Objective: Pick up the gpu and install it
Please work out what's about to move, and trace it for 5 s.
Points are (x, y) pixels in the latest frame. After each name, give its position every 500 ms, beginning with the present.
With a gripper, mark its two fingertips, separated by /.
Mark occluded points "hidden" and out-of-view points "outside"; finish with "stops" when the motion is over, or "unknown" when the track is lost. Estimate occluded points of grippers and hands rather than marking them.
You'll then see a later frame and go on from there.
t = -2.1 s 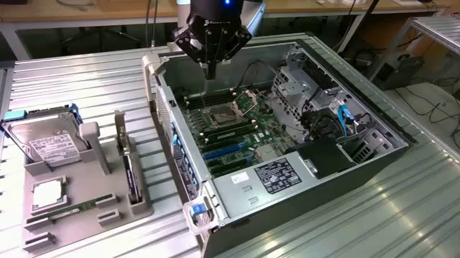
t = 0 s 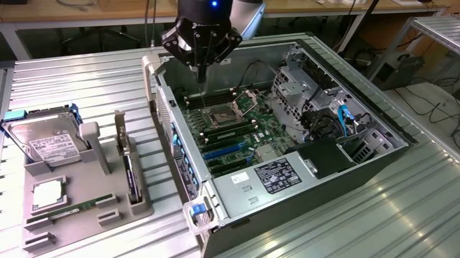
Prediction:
gripper: (242, 78)/(241, 78) (230, 80)/(229, 81) (222, 82)/(221, 82) (222, 82)/(220, 82) (220, 82)/(219, 82) (213, 85)/(212, 85) (202, 89)/(201, 89) (191, 95)/(190, 95) (184, 101)/(183, 101) (179, 108)/(177, 108) (171, 114)/(170, 114)

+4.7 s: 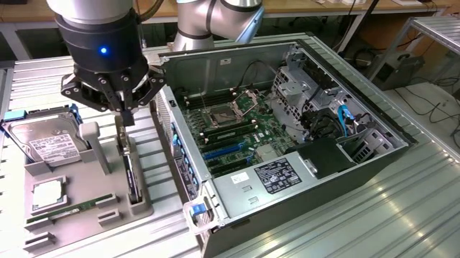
gripper: (176, 110)/(175, 110) (170, 116)/(169, 116) (170, 116)/(169, 116) (170, 116)/(169, 116) (171, 115)/(168, 116) (179, 115)/(159, 117) (180, 119)/(160, 120) stops

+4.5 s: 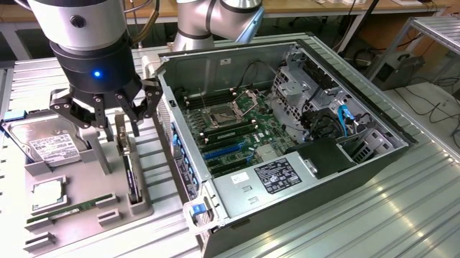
gripper: (180, 121)/(160, 122) (180, 122)/(160, 123) (180, 123)/(160, 124) (180, 124)/(161, 126) (180, 128)/(161, 130) (180, 131)/(161, 133) (177, 136)/(159, 137) (178, 139)/(159, 141) (178, 143)/(160, 145) (178, 146)/(160, 148) (178, 149)/(160, 150)

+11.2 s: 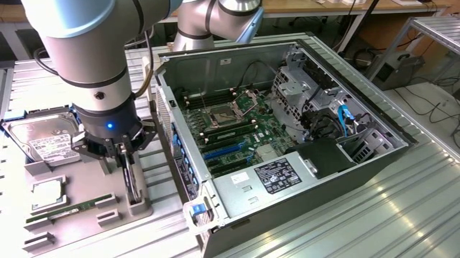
black graphics card with metal bracket: (127, 166) (126, 163) (125, 160) (124, 157) (122, 153) (121, 146) (121, 134) (122, 124) (132, 118) (144, 113) (156, 108)
gripper: (170, 149)/(162, 150) (170, 146)/(162, 147) (170, 143)/(161, 144) (169, 140)/(161, 141) (169, 135)/(160, 136) (168, 129)/(160, 130) (169, 118)/(160, 119) (173, 109)/(163, 110) (180, 101)/(170, 101) (190, 91)/(180, 91) (200, 84)/(190, 84)

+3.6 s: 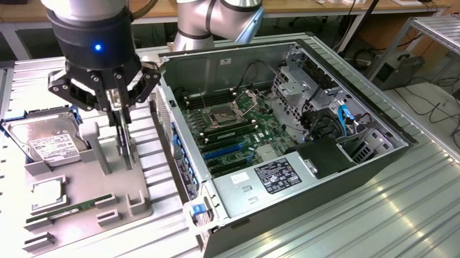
black graphics card with metal bracket: (122, 122) (134, 117) (146, 112) (158, 106) (170, 101) (189, 99) (209, 98) (227, 96) (245, 98) (253, 98) (254, 97)
gripper: (174, 108)/(164, 108) (182, 99)/(172, 99) (192, 89)/(182, 90) (204, 83)/(194, 83) (218, 80)/(208, 81) (233, 79)/(224, 79) (248, 78)/(239, 78) (265, 80)/(257, 81) (281, 85)/(273, 86) (291, 87)/(283, 88) (294, 88)/(286, 88)

